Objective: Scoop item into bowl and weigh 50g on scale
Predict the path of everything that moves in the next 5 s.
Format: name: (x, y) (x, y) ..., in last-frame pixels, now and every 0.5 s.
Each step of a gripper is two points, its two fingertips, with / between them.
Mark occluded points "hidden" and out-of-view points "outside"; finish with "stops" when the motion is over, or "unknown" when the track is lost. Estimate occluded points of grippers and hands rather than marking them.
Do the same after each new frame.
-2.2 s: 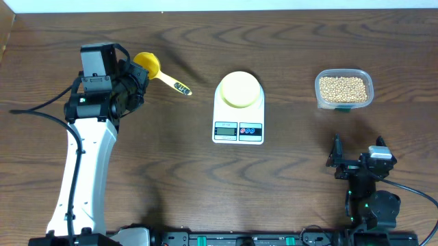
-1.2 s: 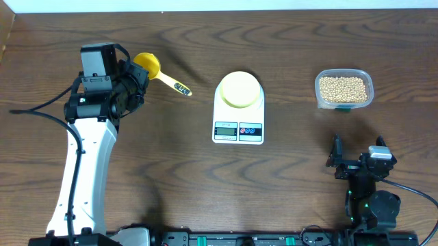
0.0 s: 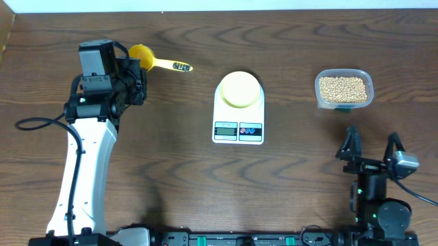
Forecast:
yellow measuring scoop: (155, 60) (155, 60) (155, 60) (163, 61) (183, 62) (202, 63) (214, 65) (219, 66) (223, 67) stops
robot's left gripper: (143, 71)/(143, 69) (143, 71)/(143, 69) (143, 71)/(143, 70) (148, 71)/(148, 70) (173, 70)/(173, 69) (191, 71)/(191, 70) (201, 72)/(202, 70) (211, 75)/(211, 73) stops
robot's right gripper: (354, 126)/(391, 133) (345, 94)/(384, 98) (300, 65)/(325, 60) (273, 62)/(290, 63) (247, 67)/(262, 69) (243, 67)/(259, 67) (235, 73)/(249, 69) (233, 76)/(240, 72) (235, 75)/(239, 73) (237, 71)/(240, 69) (239, 68)/(241, 67)

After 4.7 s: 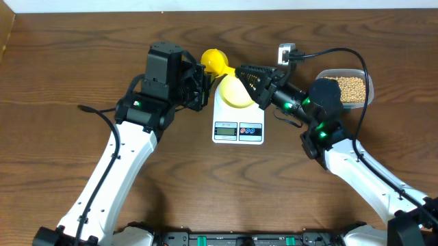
yellow measuring scoop: (225, 67) (226, 67) (228, 66) (242, 57) (263, 49) (292, 42) (311, 49) (312, 49) (313, 42) stops
robot's left gripper: (215, 75)/(215, 74) (214, 75)/(215, 74) (213, 90)/(216, 58) (207, 82)/(215, 48) (186, 68)/(204, 44) (166, 60)/(195, 46) (161, 61)/(195, 55) (161, 60)/(195, 56) (161, 61)/(195, 57) (173, 74)/(209, 78) (185, 85)/(221, 94)
robot's right gripper: (237, 69)/(241, 68) (240, 67)/(240, 67) (240, 68)/(240, 68) (255, 58)/(255, 58) (272, 51)/(272, 51) (293, 38)/(293, 38) (310, 44)/(310, 44) (310, 44)/(310, 44) (311, 40)/(311, 40) stops

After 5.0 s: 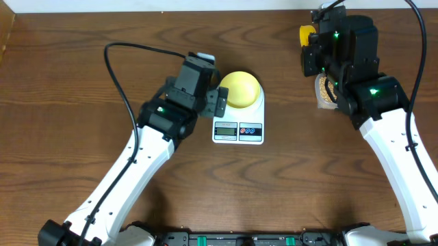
yellow measuring scoop: (313, 42) (313, 42) (313, 49) (313, 53) (309, 52) (309, 53) stops
robot's left gripper: (185, 85)/(221, 94) (204, 100)/(236, 113) (211, 108)/(240, 124) (210, 107)/(239, 124) (210, 108)/(239, 124) (211, 106)/(240, 122) (210, 107)/(238, 124) (218, 96)/(246, 113) (218, 108)/(243, 126) (219, 110)/(244, 128) (218, 112)/(243, 129)
robot's right gripper: (311, 39)/(311, 39) (311, 40)/(311, 40) (311, 45)/(311, 45) (311, 49)/(311, 49) (308, 48)/(308, 48) (307, 49)/(307, 49) (307, 49)/(307, 49) (307, 48)/(307, 48) (307, 51)/(307, 51) stops

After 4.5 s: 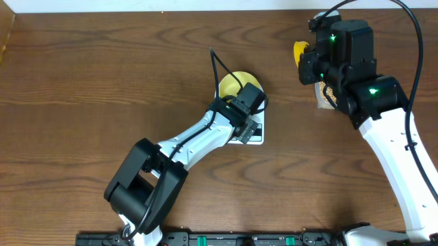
yellow measuring scoop: (308, 56) (308, 56) (308, 56) (308, 56) (308, 54) (307, 51) (307, 46) stops
robot's left gripper: (219, 110)/(244, 128) (218, 112)/(243, 129) (219, 112)/(244, 130) (219, 113)/(244, 131) (220, 113)/(244, 131) (219, 105)/(246, 123) (217, 104)/(245, 123) (217, 104)/(245, 123) (217, 104)/(245, 123) (217, 104)/(245, 123) (211, 101)/(240, 119)
robot's right gripper: (306, 51)/(306, 51) (306, 52)/(306, 52) (306, 51)/(306, 51) (306, 51)/(306, 51) (306, 50)/(306, 50) (306, 46)/(306, 46) (306, 43)/(306, 43) stops

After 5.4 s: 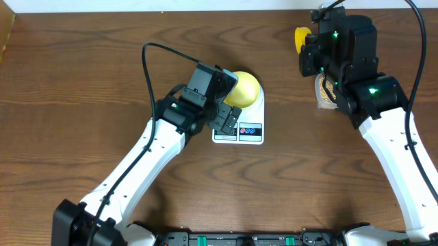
yellow measuring scoop: (309, 43) (312, 43) (314, 42) (317, 44) (322, 46) (326, 48) (333, 55) (343, 66) (353, 78) (358, 85) (358, 87)
robot's left gripper: (206, 97)/(235, 114) (199, 91)/(229, 111) (197, 93)/(224, 113) stops
robot's right gripper: (308, 40)/(308, 40) (311, 39)/(311, 39) (312, 39)/(312, 39) (316, 40)/(316, 40) (322, 42)/(322, 42) (325, 42)/(325, 42) (337, 50)/(337, 50) (360, 60)/(360, 60) (353, 74)/(353, 74) (357, 76)/(357, 76) (356, 78)/(356, 78)

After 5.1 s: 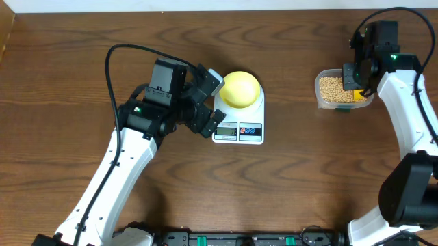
robot's right gripper: (355, 78)/(355, 78) (347, 81)/(347, 81) (346, 81)/(346, 81) (351, 81)/(351, 81) (353, 84)/(353, 84) (358, 84)/(358, 84) (361, 85)/(361, 85) (359, 87)/(359, 87) (362, 88)/(362, 88) (369, 88)/(369, 88) (373, 87)/(373, 87)

